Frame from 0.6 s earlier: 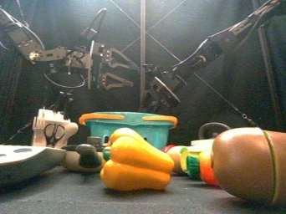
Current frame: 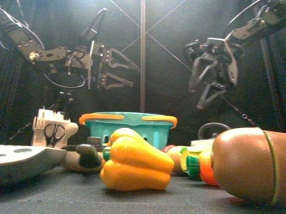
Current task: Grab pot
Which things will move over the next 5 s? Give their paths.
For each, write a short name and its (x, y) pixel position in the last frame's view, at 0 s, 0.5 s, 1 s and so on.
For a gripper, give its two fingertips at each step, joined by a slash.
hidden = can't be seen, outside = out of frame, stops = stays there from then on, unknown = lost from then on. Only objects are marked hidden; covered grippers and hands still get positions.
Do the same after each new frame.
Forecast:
beige toy pot with dark handles: (222, 154) (222, 154) (222, 154) (222, 154) (221, 146) (217, 130) (208, 120) (199, 116) (195, 115) (192, 116) (190, 116)
left gripper: (139, 69)/(133, 84) (139, 70)/(132, 85) (139, 71)/(132, 86) (139, 71)/(132, 86) (139, 72)/(132, 87) (143, 73)/(135, 89) (155, 75)/(144, 94) (174, 87)/(159, 106) (175, 96)/(163, 111) (172, 105)/(164, 115) (170, 112)/(164, 117)
right gripper: (191, 92)/(199, 108) (214, 114)/(226, 125) (232, 135)/(247, 141) (233, 144)/(244, 147) (231, 139)/(236, 141) (224, 126)/(228, 127) (216, 117)/(220, 118) (208, 112)/(211, 114) (204, 110)/(209, 113) (202, 109)/(208, 112) (200, 107)/(207, 112)

